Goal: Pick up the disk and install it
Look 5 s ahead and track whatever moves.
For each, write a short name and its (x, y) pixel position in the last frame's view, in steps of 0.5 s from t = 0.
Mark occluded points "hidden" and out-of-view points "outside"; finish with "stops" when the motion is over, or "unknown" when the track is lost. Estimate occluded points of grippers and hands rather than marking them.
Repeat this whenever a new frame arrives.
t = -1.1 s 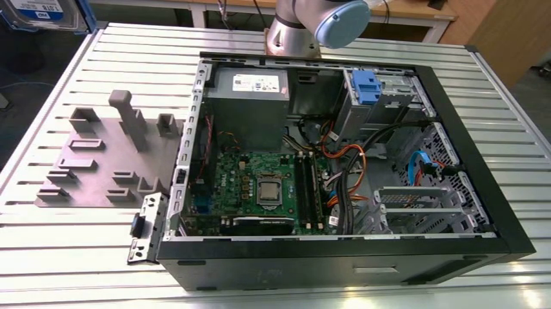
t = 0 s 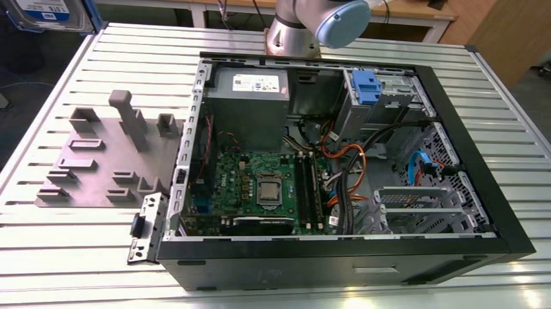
hard disk in blue caddy: (52, 15) (54, 15) (56, 15) (58, 15) (60, 15) (61, 15) (63, 15) (64, 15) stops

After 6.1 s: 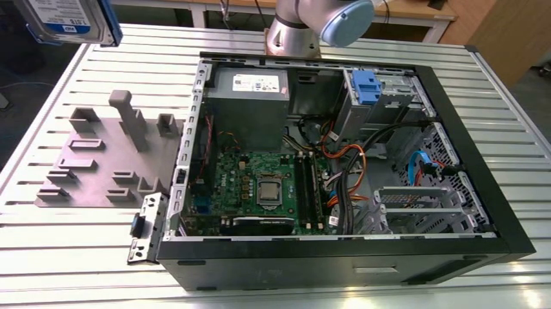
hard disk in blue caddy: (71, 20) (79, 21) (88, 21) (93, 22) (96, 22) (96, 22) (96, 22) (98, 23) (99, 23) (101, 23) (105, 24)

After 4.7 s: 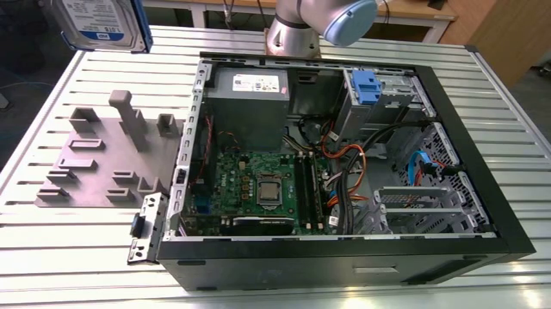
hard disk in blue caddy: (102, 23) (108, 24) (111, 24) (111, 24) (116, 24) (121, 24) (126, 25) (129, 25) (132, 25) stops

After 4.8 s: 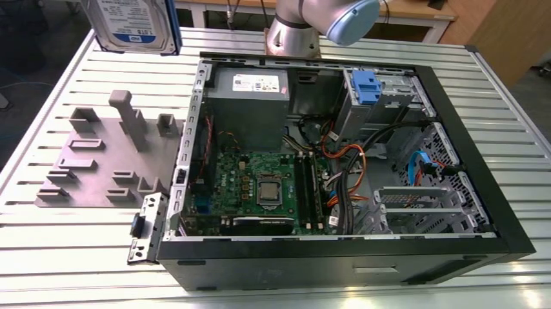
hard disk in blue caddy: (133, 25) (136, 25) (140, 25) (143, 25) (146, 25) (146, 26) (145, 26) (145, 26) (147, 26) (151, 26) (156, 26)

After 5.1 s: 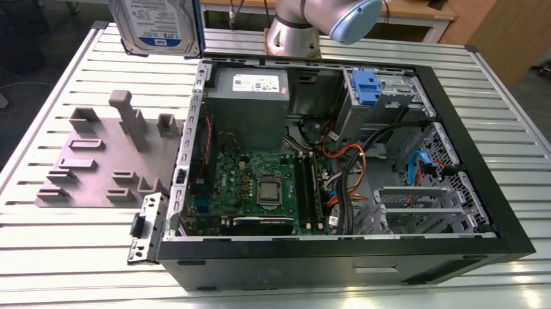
hard disk in blue caddy: (158, 27) (158, 28) (158, 29) (158, 30) (158, 31) (159, 31) (160, 31) (162, 32) (164, 32) (169, 32) (174, 32)

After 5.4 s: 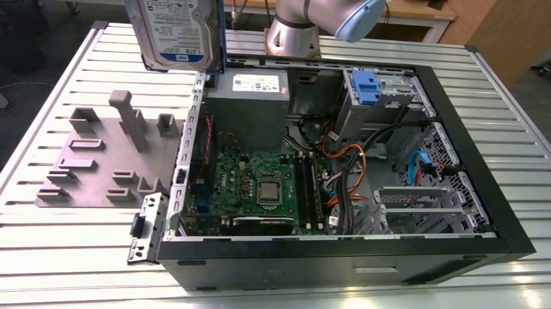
hard disk in blue caddy: (178, 32) (179, 32) (179, 32) (182, 32) (186, 32) (189, 32) (193, 32) (196, 32) (199, 32) (202, 32) (205, 32)

